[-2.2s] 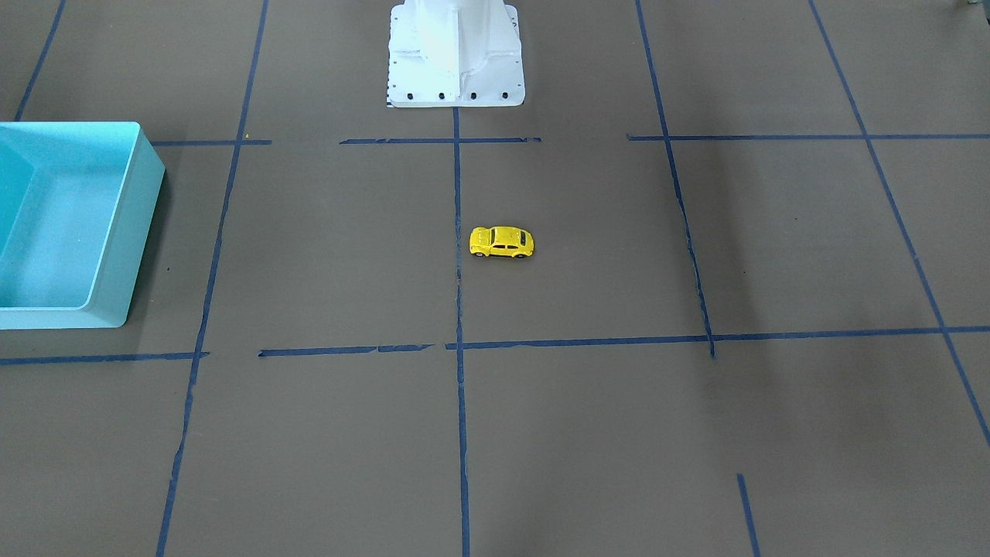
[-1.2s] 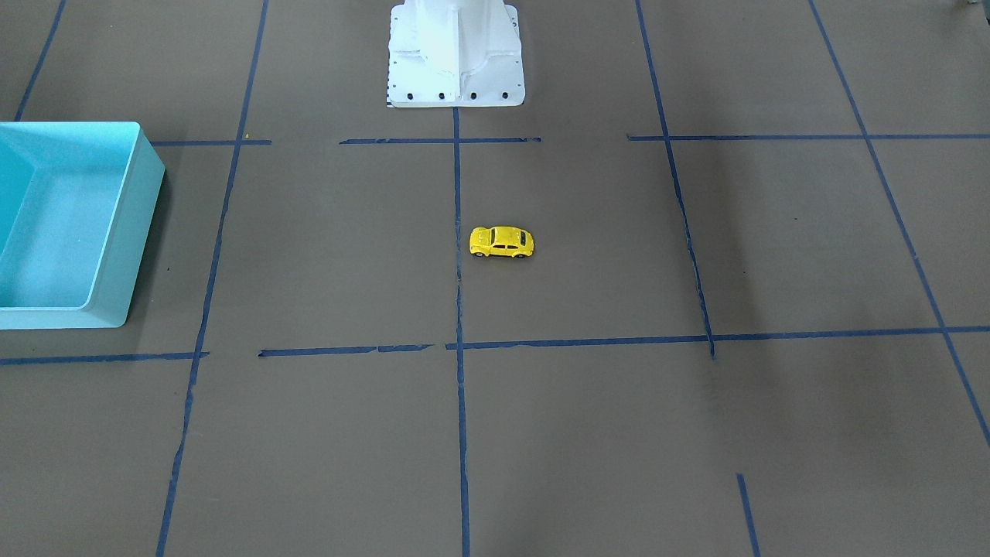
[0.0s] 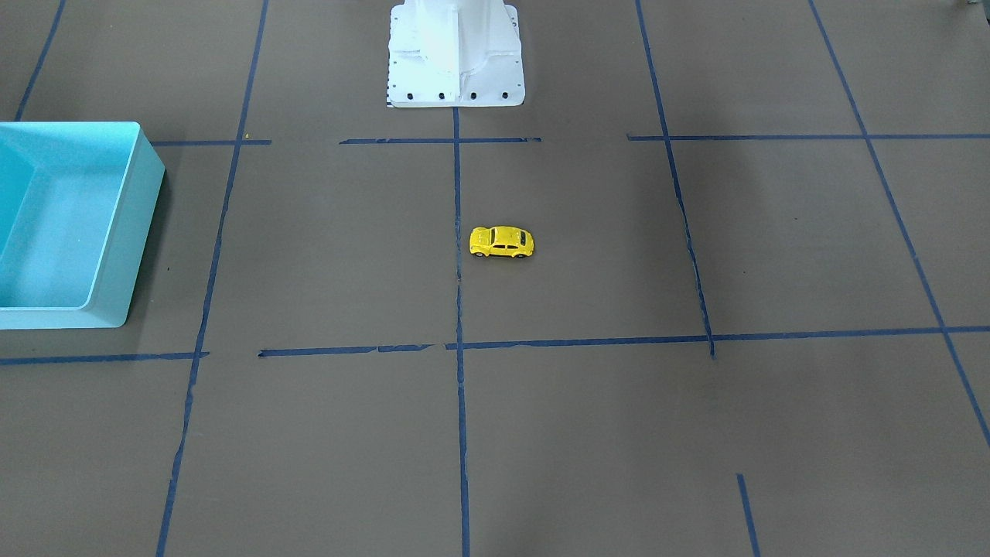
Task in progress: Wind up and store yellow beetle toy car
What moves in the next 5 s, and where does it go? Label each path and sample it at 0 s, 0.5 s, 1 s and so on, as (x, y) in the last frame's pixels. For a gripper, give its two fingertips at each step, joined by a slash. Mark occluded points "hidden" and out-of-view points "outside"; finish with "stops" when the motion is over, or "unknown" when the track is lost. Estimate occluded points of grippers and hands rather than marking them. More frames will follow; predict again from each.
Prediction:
robot's left gripper: outside outside/(952, 164) (815, 206)/(757, 173) (707, 212)/(671, 165) (618, 200)/(607, 151) (561, 223)/(558, 176) (519, 242)/(519, 195) (499, 249)/(502, 203) (493, 256)/(497, 211) (492, 259)/(495, 217) (492, 261)/(496, 224)

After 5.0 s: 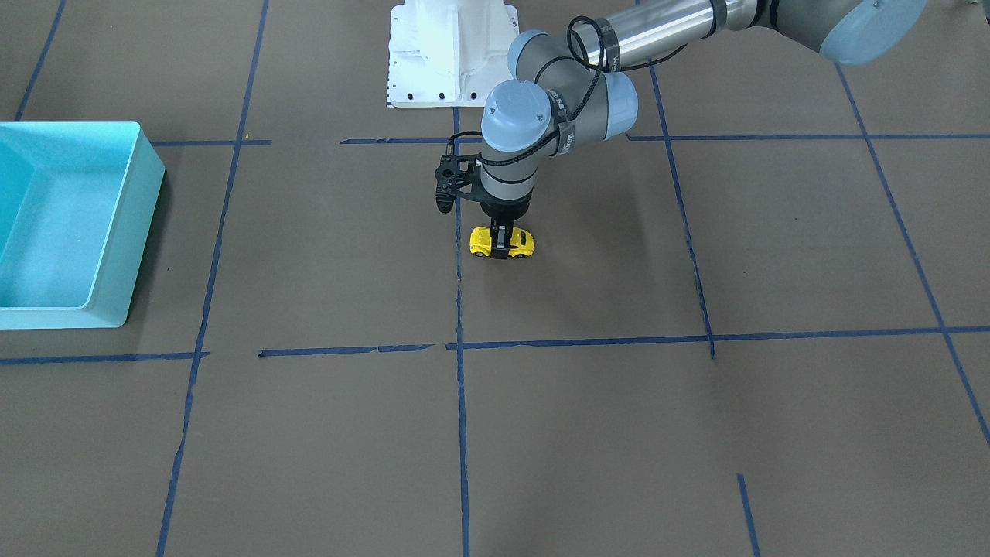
yellow beetle toy car: (501, 241) (501, 242) (500, 242) (499, 243) (498, 244) (503, 243) (508, 242) (517, 241) (528, 242) (535, 244) (567, 245)
robot's left gripper: (492, 261)/(496, 224) (496, 260)/(498, 239) (494, 258)/(496, 236) (489, 259)/(492, 238) (490, 260)/(491, 239) (495, 258)/(496, 237) (501, 255)/(502, 234) (511, 255)/(512, 234) (519, 256)/(520, 236) (533, 261)/(535, 240) (561, 262)/(562, 240)

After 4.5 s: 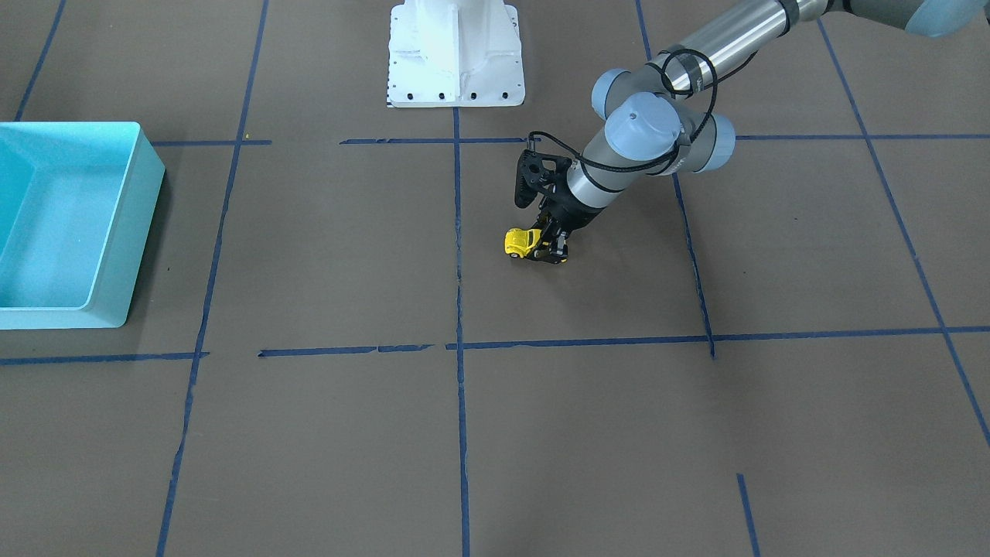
yellow beetle toy car: (535, 244) (567, 245) (599, 246) (598, 244) (509, 236) (406, 227) (276, 218) (203, 213) (196, 212) stops
robot's left gripper: (533, 261)/(535, 240) (561, 262)/(562, 240) (597, 262)/(598, 241) (639, 263)/(639, 236) (671, 274)/(667, 229) (696, 283)/(685, 234) (745, 270)/(715, 219) (870, 256)/(813, 214) outside/(976, 216) outside outside
robot's right gripper: outside outside outside outside outside outside outside outside outside outside (42, 121)/outside

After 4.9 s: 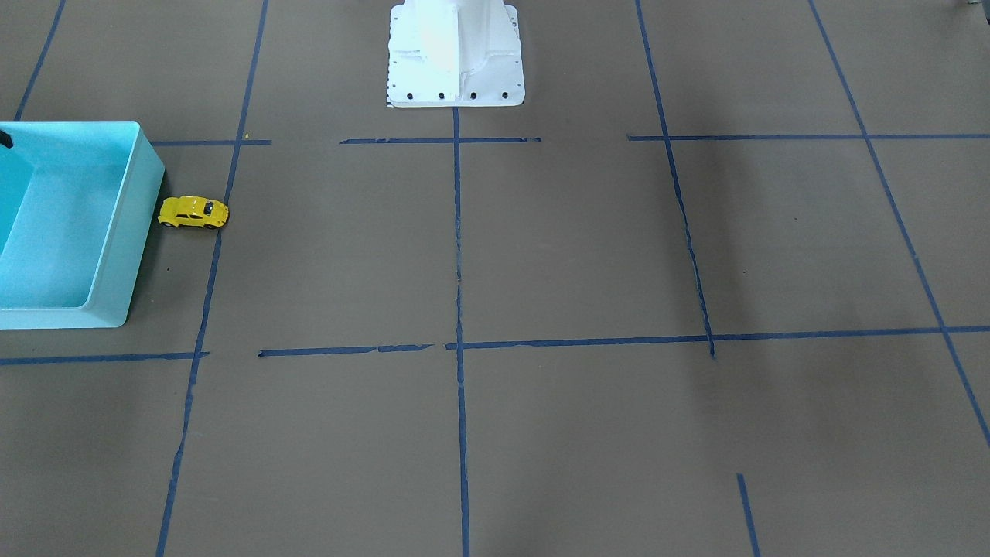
yellow beetle toy car: (193, 212) (193, 212) (193, 212) (193, 212) (194, 212) (195, 212) (188, 203) (175, 187) (156, 172) (73, 175) (62, 202)
robot's right gripper: (23, 131)/outside (127, 116)/(81, 168) (180, 135)/(156, 184) (171, 163)/(153, 209) (187, 184)/(170, 228) (198, 186)/(184, 229) (207, 196)/(201, 220) (193, 193)/(184, 218) (163, 158)/(151, 186) (76, 160)/(66, 190) (57, 193)/(47, 220)

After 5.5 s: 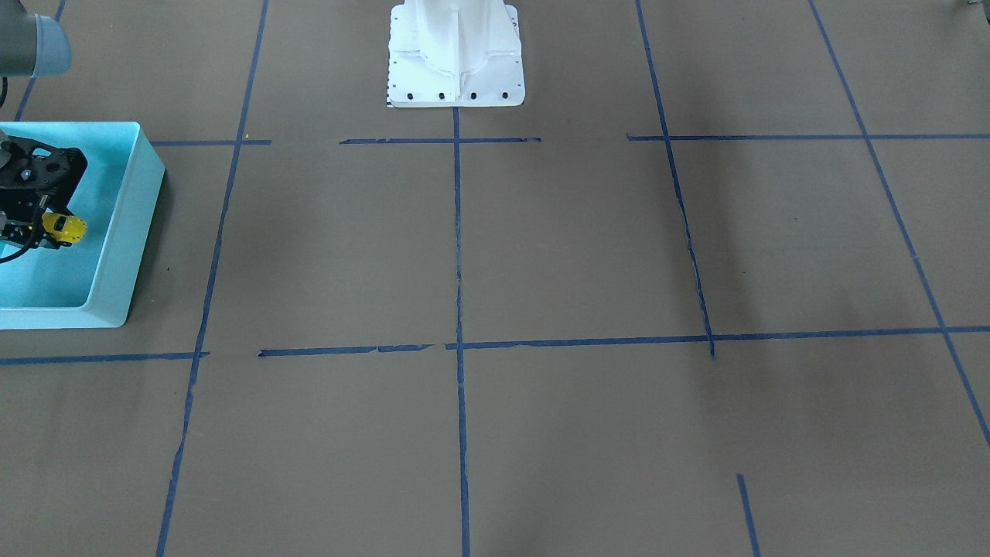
yellow beetle toy car: (53, 227) (62, 227) (71, 227) (78, 227) stops
robot's right gripper: (60, 214)/(47, 240) (74, 214)/(62, 240) (89, 210)/(79, 235) (98, 194)/(79, 240) (86, 186)/(64, 235) outside outside outside outside outside outside

